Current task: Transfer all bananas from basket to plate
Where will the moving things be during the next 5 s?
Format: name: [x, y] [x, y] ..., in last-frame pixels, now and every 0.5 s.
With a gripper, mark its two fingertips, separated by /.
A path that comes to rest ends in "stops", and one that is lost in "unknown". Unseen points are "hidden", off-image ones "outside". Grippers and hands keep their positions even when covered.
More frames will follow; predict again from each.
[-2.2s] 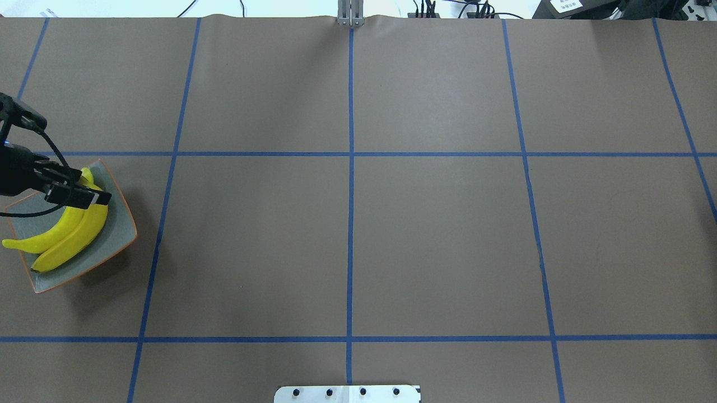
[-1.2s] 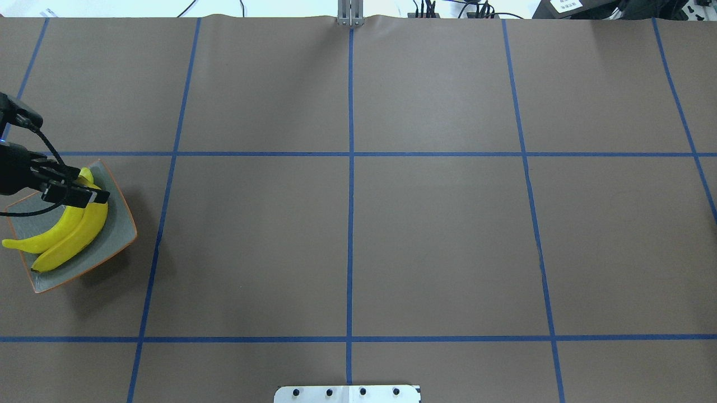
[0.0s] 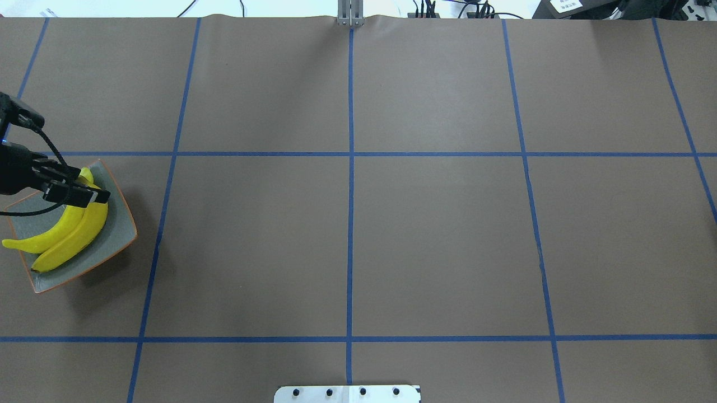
thick yellow banana: hidden hidden hidden hidden [552, 106] [445, 114] [360, 150] [336, 156] [316, 161] [316, 160] [306, 163]
robot's left gripper: [81, 175]/[108, 196] [82, 176]/[110, 196] [92, 170]/[121, 189] [124, 151]/[154, 165] [200, 135]/[230, 143] [258, 135]/[289, 142] [279, 142]/[311, 152] [289, 156]/[320, 168] [299, 175]/[329, 187] [315, 185]/[328, 191] [300, 189]/[313, 195]
robot's right gripper: outside outside outside [669, 79]/[686, 82] [553, 71]/[566, 80] [448, 81]/[460, 94] [367, 113]/[380, 127] [328, 127]/[342, 141] [323, 126]/[337, 140] [325, 119]/[341, 136] [344, 94]/[375, 128]

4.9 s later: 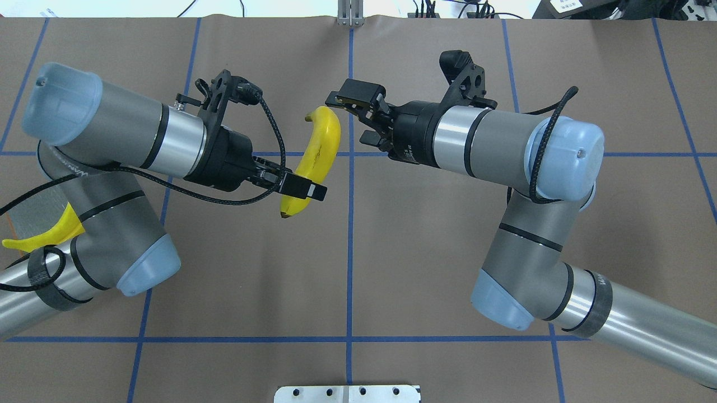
thick yellow banana: [315, 161] [233, 179] [151, 196] [117, 213] [96, 230] [92, 234] stops
robot's left gripper: [304, 188]/[317, 194] [238, 197]/[249, 202] [151, 216]/[160, 224] [88, 235]/[96, 246] [70, 246]/[78, 258] [64, 236]/[80, 263] [71, 204]/[90, 231] [79, 189]/[99, 215] stops
robot's right gripper: [337, 96]/[369, 131] [431, 88]/[465, 113] [525, 92]/[563, 106] [594, 87]/[633, 94] [636, 86]/[676, 90] [661, 88]/[702, 89] outside outside outside outside outside

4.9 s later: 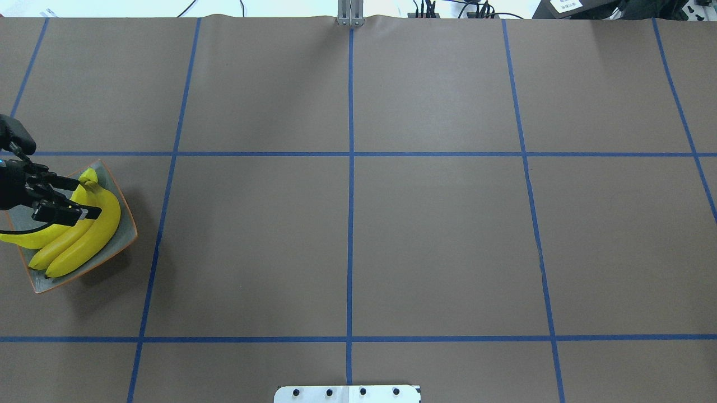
curved yellow banana: hidden hidden hidden hidden hidden hidden [611, 83] [521, 82] [439, 89] [386, 110] [372, 120]
robot's left gripper: [80, 186]/[100, 212] [80, 187]/[100, 213] [80, 186]/[101, 212] [82, 186]/[102, 211] [100, 174]/[123, 196] [165, 141]/[190, 154] [264, 145]/[291, 154] [320, 132]/[353, 133] [335, 140]/[369, 141] [343, 156]/[377, 158] [344, 158]/[377, 160]
robot's right gripper: outside outside outside outside outside outside [605, 70]/[620, 77] [511, 62]/[525, 73] [432, 82]/[447, 95] [382, 103]/[398, 116] [367, 114]/[384, 127]

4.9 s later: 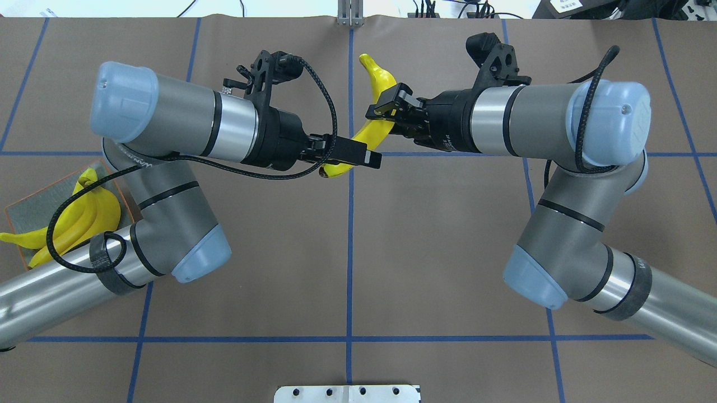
thick yellow banana: [91, 237] [91, 237] [91, 237] [91, 237] [91, 237] [90, 237] [85, 233] [82, 231] [78, 230] stops
curved yellow banana: [372, 120] [369, 122] [352, 128] [297, 150] [214, 186] [134, 220] [102, 236] [98, 236] [96, 235] [90, 239] [90, 240]
slender yellow banana: [58, 221] [58, 221] [58, 221] [58, 221] [58, 221] [58, 221] [58, 221] [56, 213] [54, 205] stops
yellow banana: [71, 233] [71, 233] [71, 233] [71, 233] [71, 233] [71, 233] [71, 233] [68, 227] [65, 221] [59, 223] [58, 223]
robot's left gripper: [344, 158]/[377, 160] [358, 160]/[373, 161] [351, 162]/[366, 163] [284, 180]/[297, 181] [185, 218]/[197, 222] [112, 253]/[124, 259] [84, 265]/[96, 273] [83, 264]/[94, 273] [75, 244]/[91, 256] [48, 198]/[76, 216] outside/[3, 166]
robot's right gripper: [368, 113]/[384, 127] [365, 114]/[381, 127] [365, 98]/[400, 125] [436, 77]/[470, 103] [523, 76]/[560, 91] [607, 80]/[648, 86] [663, 82]/[705, 83] [667, 81]/[709, 82] [667, 81]/[709, 82] [672, 81]/[715, 82] outside

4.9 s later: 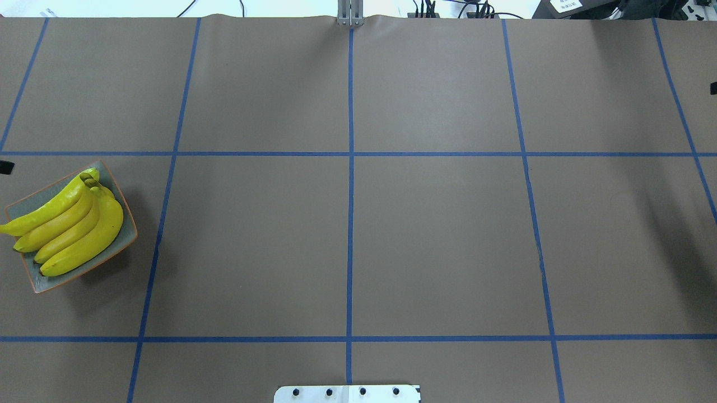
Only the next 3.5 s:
robot's left gripper: outside/[14, 170] outside outside outside stops
robot's right gripper: [710, 90]/outside outside outside outside outside outside outside outside

